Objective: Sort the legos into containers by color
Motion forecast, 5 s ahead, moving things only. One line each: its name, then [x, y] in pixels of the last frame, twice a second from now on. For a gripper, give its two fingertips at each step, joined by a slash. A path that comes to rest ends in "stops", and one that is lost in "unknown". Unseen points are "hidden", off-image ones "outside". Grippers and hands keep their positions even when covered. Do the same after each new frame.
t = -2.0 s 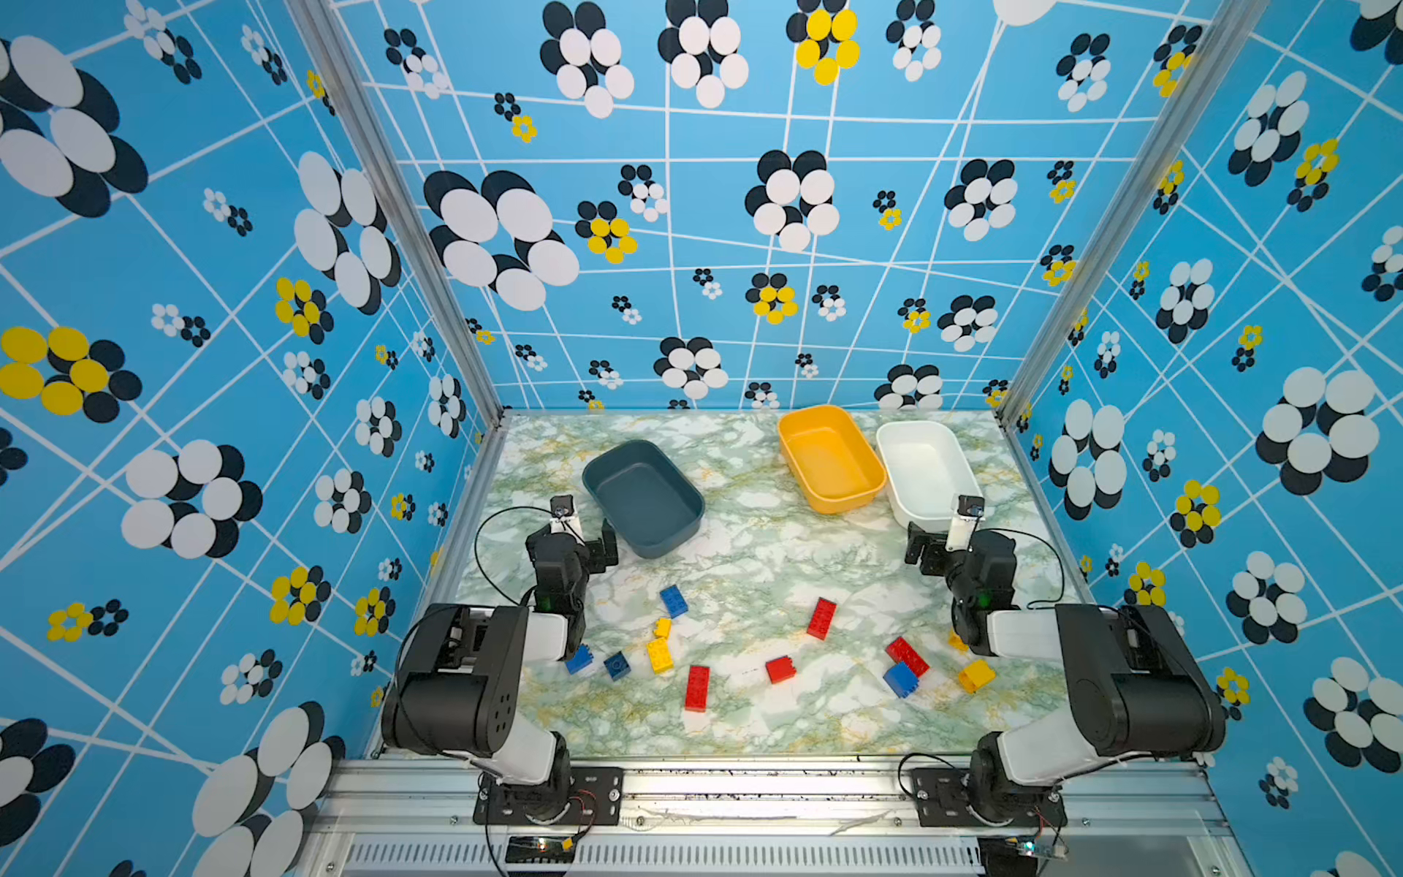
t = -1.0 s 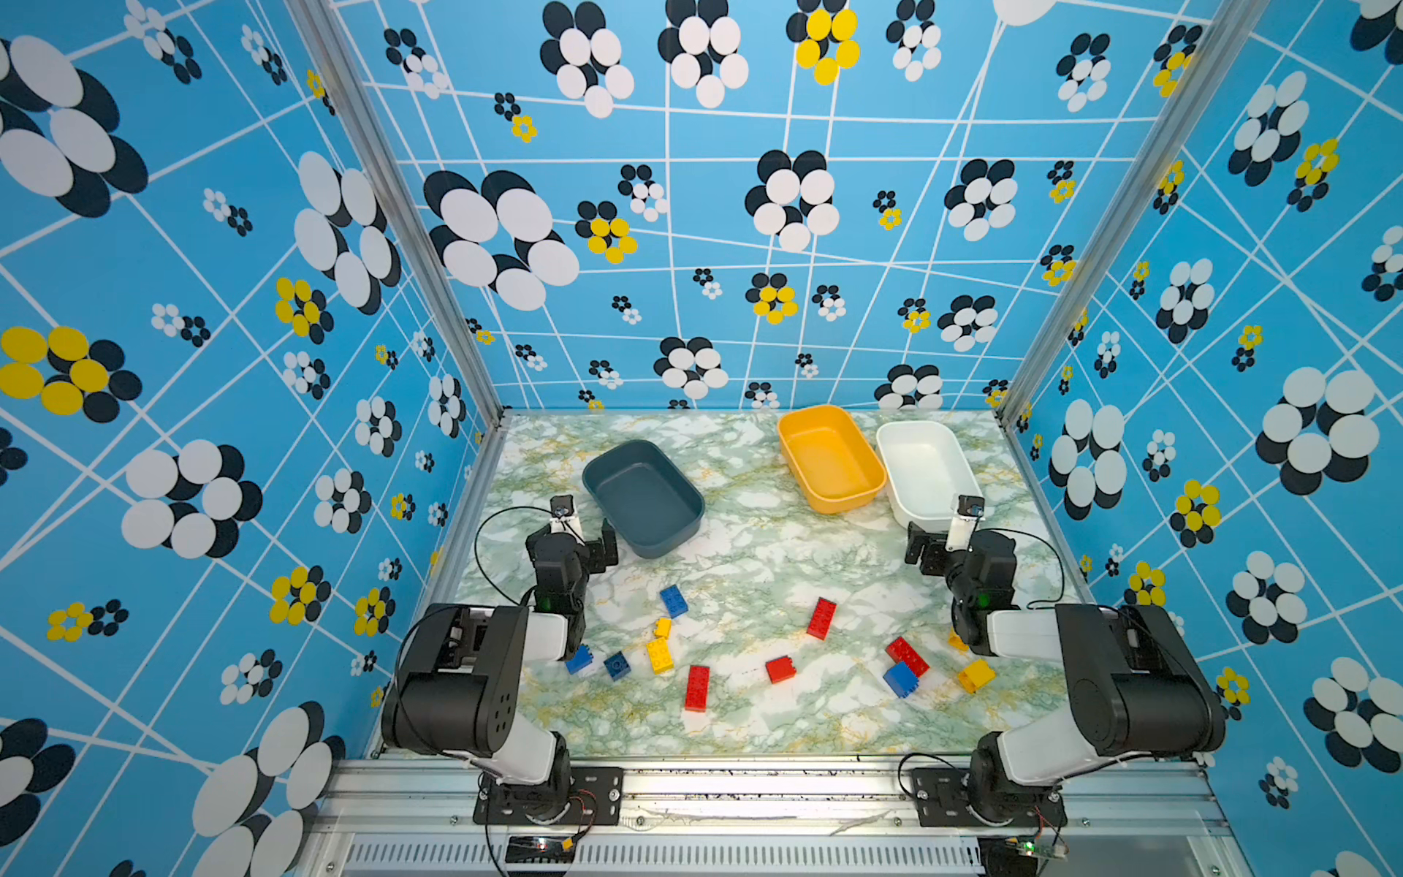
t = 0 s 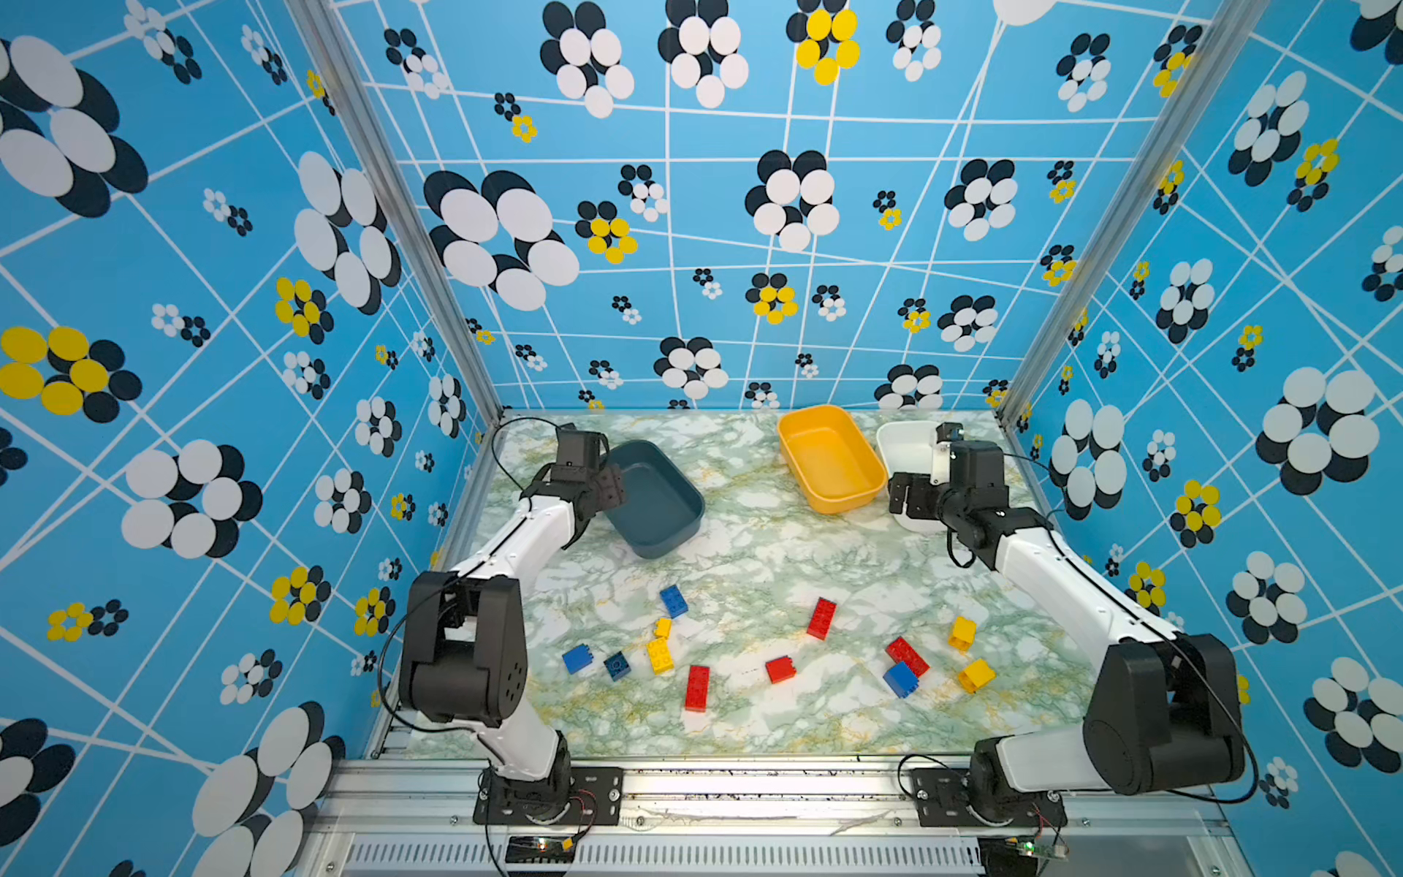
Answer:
yellow bin: [831, 458] [831, 458] [831, 458] [831, 458] [831, 458] [831, 458] [828, 459] [819, 460] [810, 462] [793, 479] [764, 501]
robot's left gripper: [571, 496]/[614, 484] [595, 519]/[620, 507] [618, 513]/[620, 511] [626, 507]/[629, 506] [622, 509]/[625, 508] [612, 510]/[635, 509] [608, 496]/[636, 494] [608, 494]/[638, 491] [608, 495]/[641, 491] [604, 501]/[640, 496] [597, 506]/[636, 498]
robot's right gripper: [890, 483]/[943, 487] [863, 487]/[916, 488] [862, 494]/[915, 495] [856, 486]/[908, 487] [838, 450]/[887, 449] [849, 442]/[885, 443] [845, 448]/[876, 450] [849, 453]/[866, 454] [843, 463]/[847, 463] [832, 488]/[834, 488] [802, 510]/[805, 510]

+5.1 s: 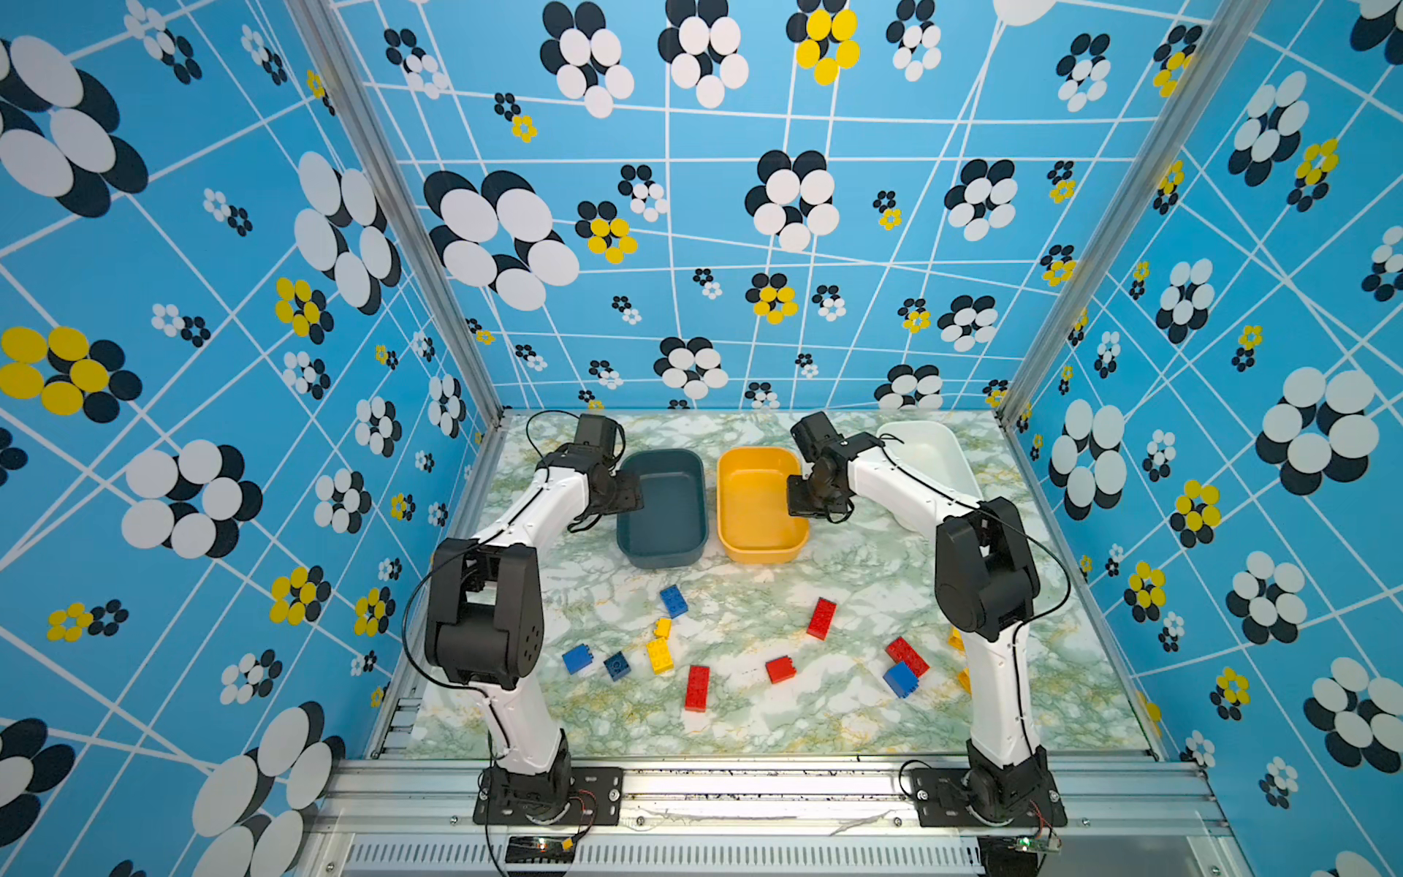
white bin: [929, 476] [929, 476] [929, 476] [929, 476] [929, 476] [929, 476] [927, 470] [896, 477] [853, 494] [835, 498] [833, 498]
robot's right gripper: [800, 511]/[803, 511] [791, 505]/[794, 505] [788, 506]/[791, 506] [791, 500]/[815, 501] [914, 458]/[954, 469] [955, 474]/[991, 485] [963, 483]/[972, 485] [936, 498]/[938, 499] [894, 505]/[896, 505] [874, 508]/[877, 507] [872, 506]/[899, 507]

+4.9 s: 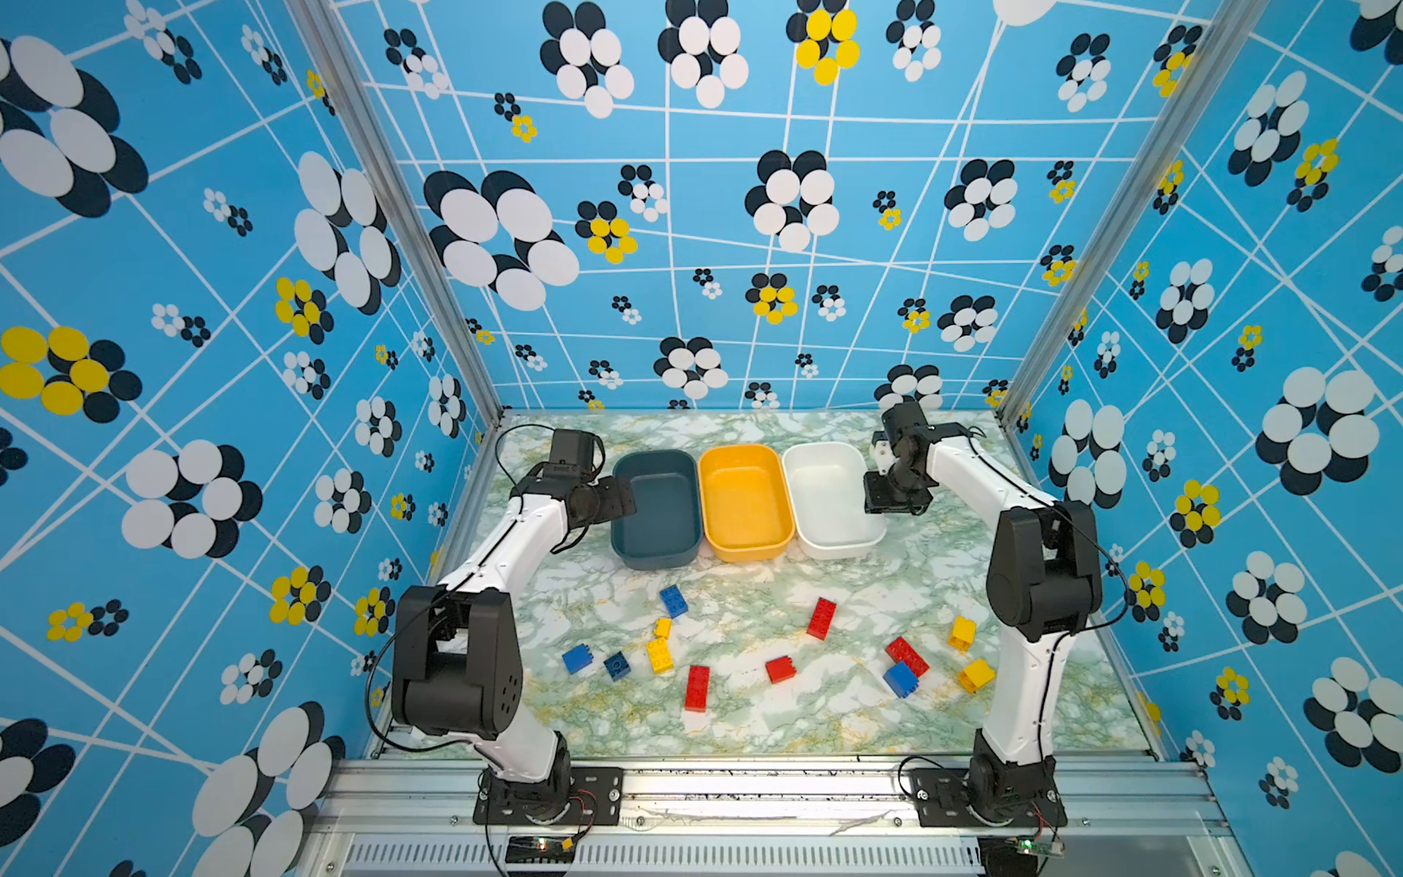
yellow lego brick: [962, 634] [962, 634] [962, 634] [962, 634] [958, 634] [954, 627] [883, 531] [847, 520] [829, 522] stops
robot's left gripper: [582, 513]/[629, 499] [587, 518]/[636, 504] [593, 542]/[642, 528] [598, 544]/[646, 529] [599, 547]/[647, 532] [598, 548]/[646, 534] [592, 567]/[641, 550] [584, 603]/[633, 583] [569, 626]/[618, 600] [559, 653]/[604, 625] [553, 673]/[598, 642]
robot's right gripper: [867, 509]/[889, 509] [905, 540]/[946, 551] [928, 604]/[978, 623] [934, 622]/[977, 641] [945, 626]/[969, 637] [944, 620]/[962, 628] [872, 523]/[890, 528] [826, 511]/[842, 513] [819, 515]/[842, 517] [817, 512]/[848, 515] [830, 515]/[865, 520]

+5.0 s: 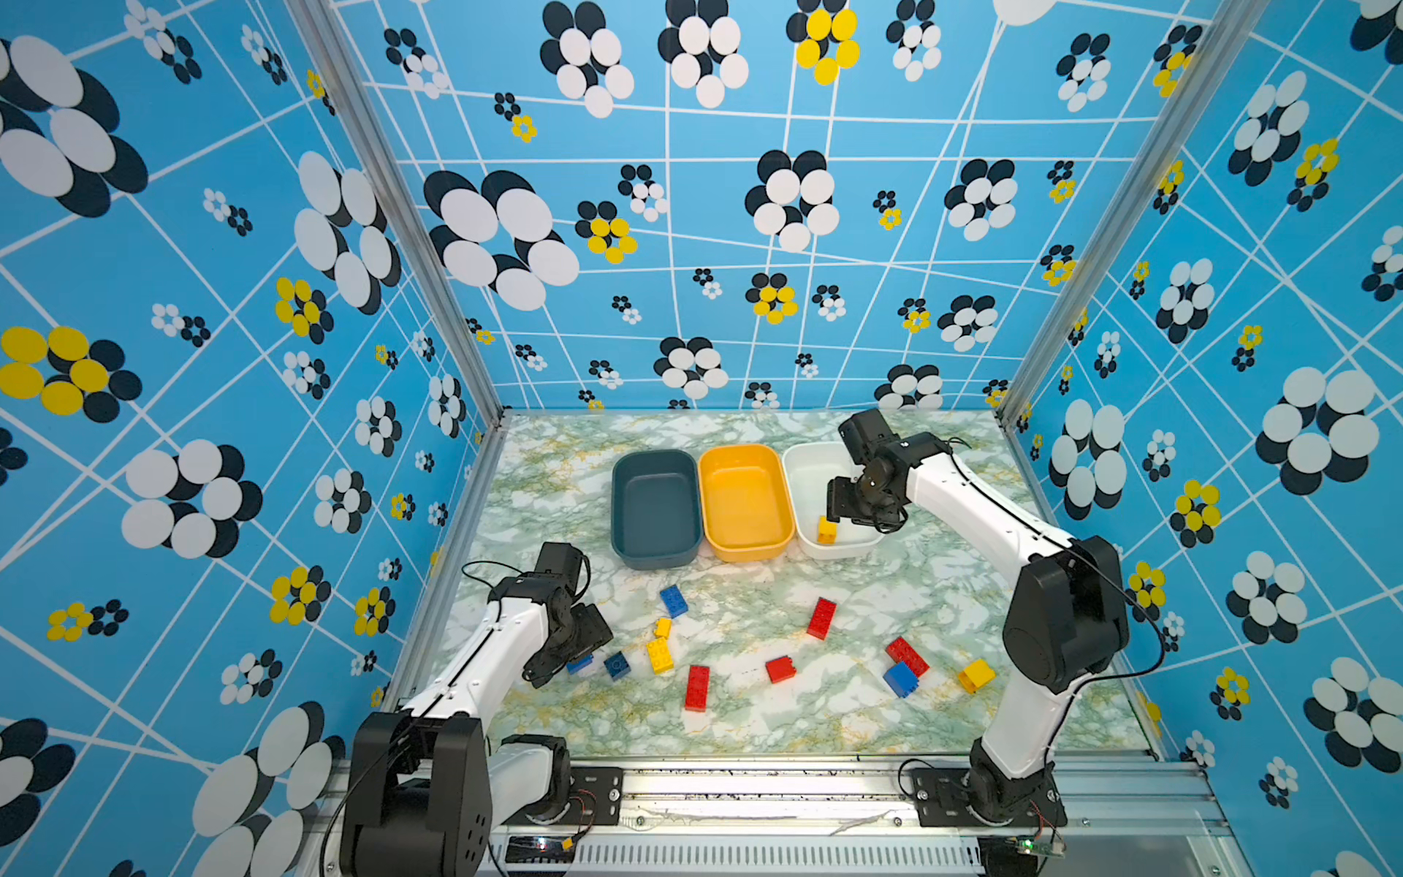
blue lego brick: [576, 658] [576, 658] [576, 658] hidden hidden hidden hidden [658, 544] stops
robot's left gripper: [553, 673]/[598, 642] [563, 670]/[599, 646] [572, 665]/[594, 650] [575, 631]/[597, 617] [616, 547]/[639, 538] [645, 526]/[667, 520] [646, 529]/[676, 522] [643, 520]/[681, 511] stops
robot's right gripper: [830, 515]/[865, 520] [833, 514]/[868, 519] [837, 522]/[872, 527] [839, 531]/[885, 541] [845, 543]/[891, 556] [866, 565]/[914, 582] [894, 586]/[940, 611] [931, 621]/[976, 658] [954, 649]/[995, 692] [959, 661]/[991, 694] [964, 662]/[979, 678]

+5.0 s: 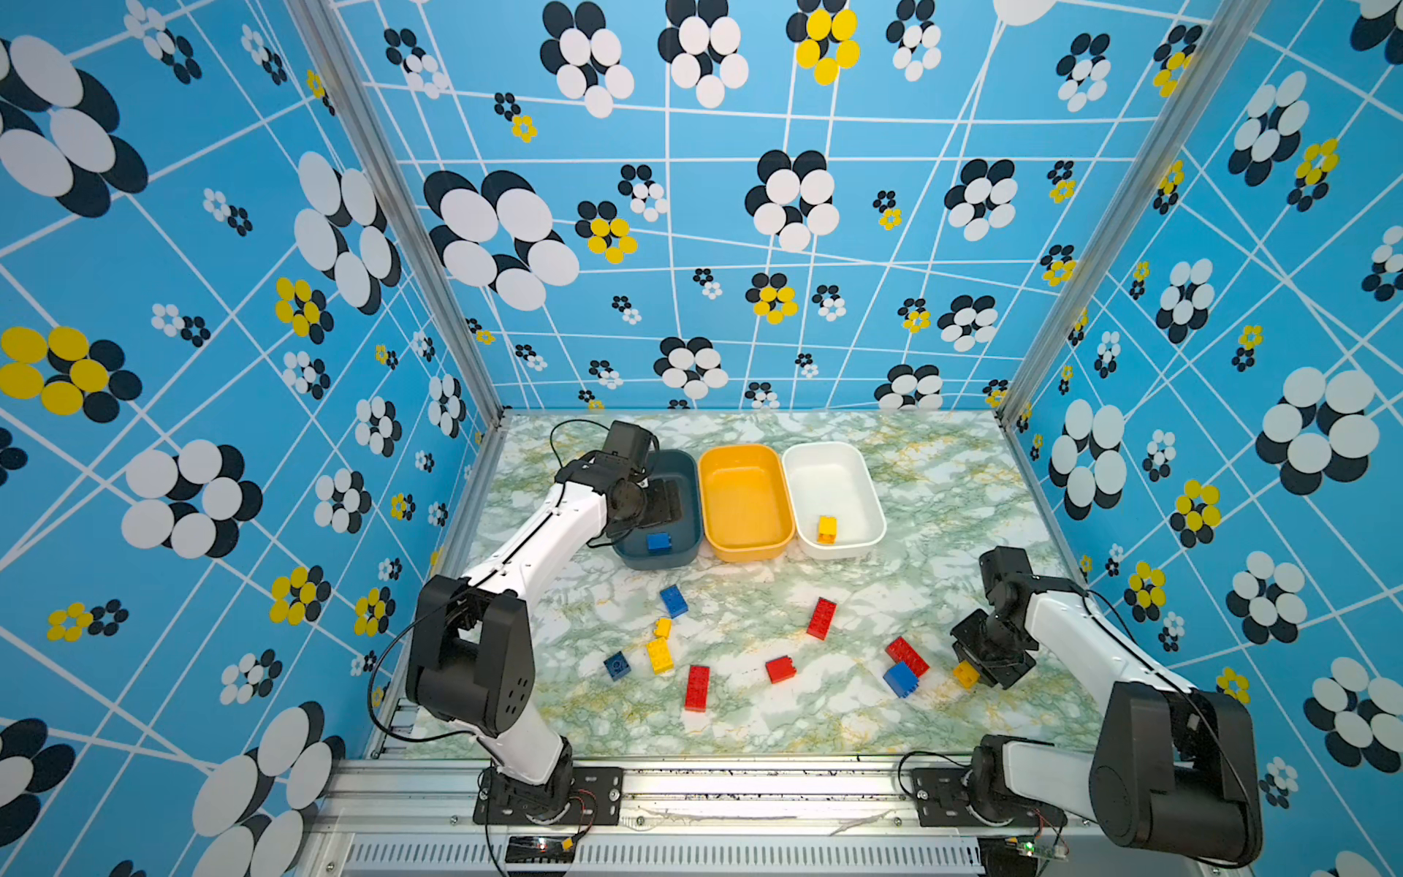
yellow lego brick: [971, 669] [965, 625] [909, 554] [849, 498] [829, 497] stops
robot's left gripper: [636, 521]/[679, 510] [632, 529]/[677, 516] [629, 541]/[673, 526] [620, 555]/[666, 538] [613, 563]/[659, 545] stops
robot's right gripper: [964, 662]/[979, 678] [954, 616]/[969, 630] [886, 529]/[902, 538] [832, 483]/[848, 489] [823, 492]/[839, 495] [819, 491]/[844, 497] [828, 495]/[861, 503] [854, 550]/[892, 560] [876, 614]/[915, 624] [885, 649]/[923, 657] [887, 654]/[922, 661]

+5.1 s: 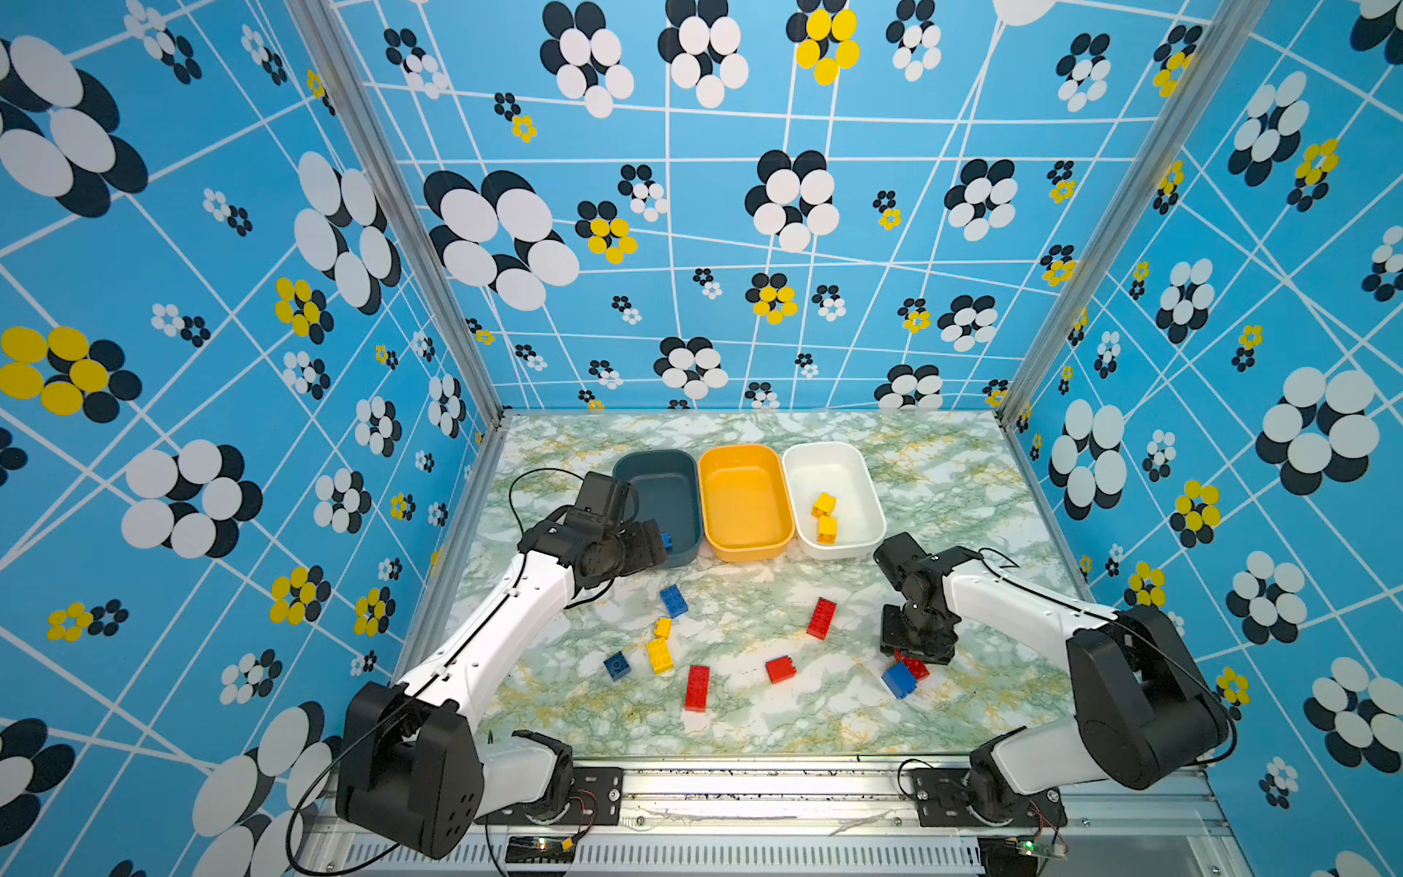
long red lego brick: [908, 658] [910, 659] [902, 638] [845, 567] [752, 509] [741, 524] stops
robot's left gripper: [614, 565]/[662, 547] [613, 564]/[662, 547] [609, 563]/[657, 546] [607, 567]/[655, 549] [603, 574]/[651, 557] [597, 590]/[647, 572] [590, 616]/[640, 596] [587, 641]/[635, 621] [592, 670]/[638, 653] [601, 672]/[637, 659] [612, 667]/[630, 660]
robot's right gripper: [889, 653]/[922, 659] [900, 651]/[921, 655] [902, 635]/[921, 638] [831, 552]/[850, 554] [743, 496]/[760, 497] [731, 516]/[746, 516] [728, 518]/[752, 517] [729, 506]/[761, 505] [745, 520]/[782, 519] [751, 526]/[787, 526] [752, 529]/[795, 529]

